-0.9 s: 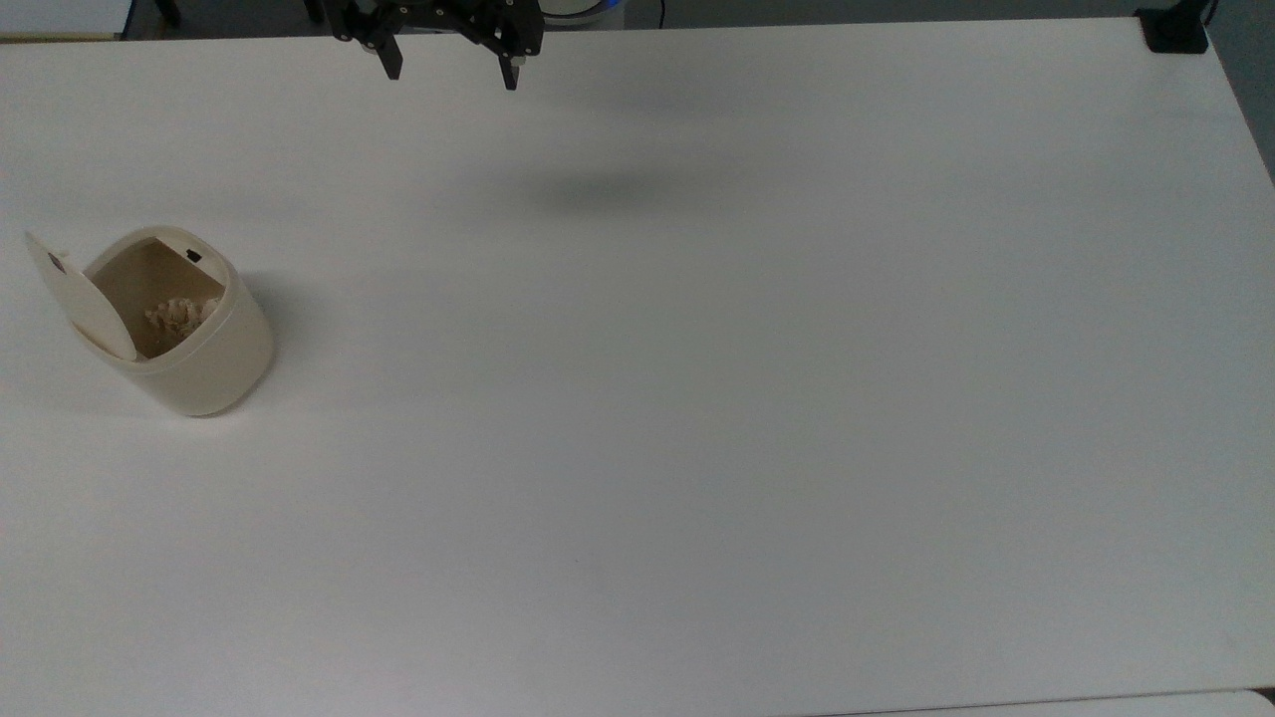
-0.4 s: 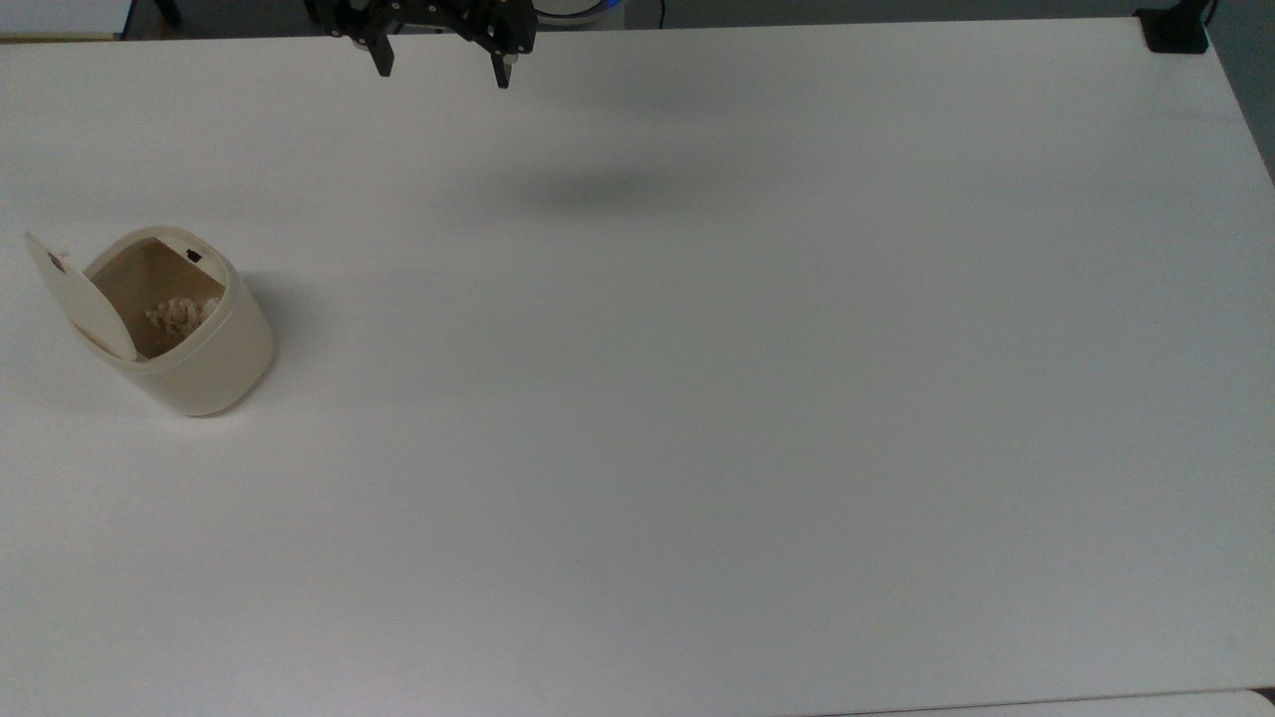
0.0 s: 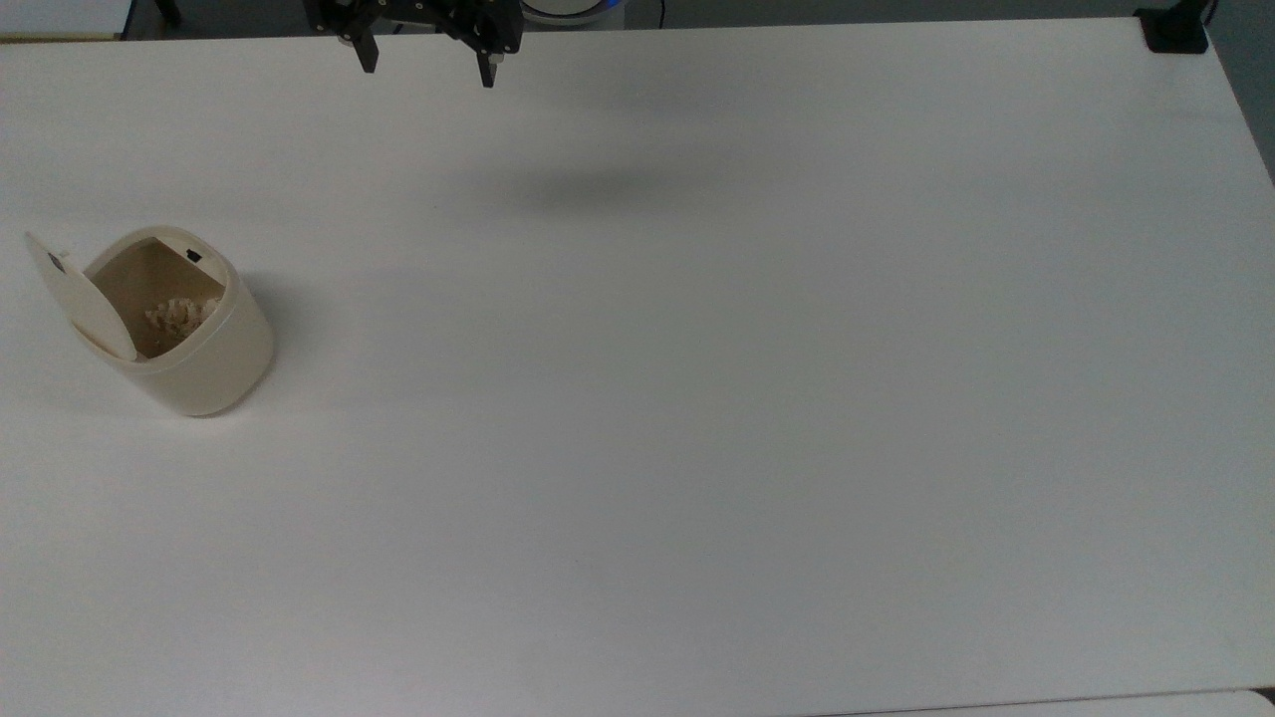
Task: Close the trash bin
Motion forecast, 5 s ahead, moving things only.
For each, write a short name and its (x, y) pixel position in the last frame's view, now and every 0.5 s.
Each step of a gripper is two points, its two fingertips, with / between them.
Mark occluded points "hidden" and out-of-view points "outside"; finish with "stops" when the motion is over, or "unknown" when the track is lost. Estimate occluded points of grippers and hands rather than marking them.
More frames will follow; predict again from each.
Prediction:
beige trash bin lid: (82, 299) (82, 299) (82, 299) (82, 299) (82, 299) (84, 301) (91, 302) (118, 297) (143, 295) stops
gripper: (375, 79)/(479, 90) (392, 87)/(442, 92) (325, 129)/(327, 130) (71, 138)/(72, 139) (15, 220)/(16, 222) (16, 264)/(17, 266) (26, 275)/(28, 277) (104, 279)/(105, 280) (188, 304)/(190, 305) stops

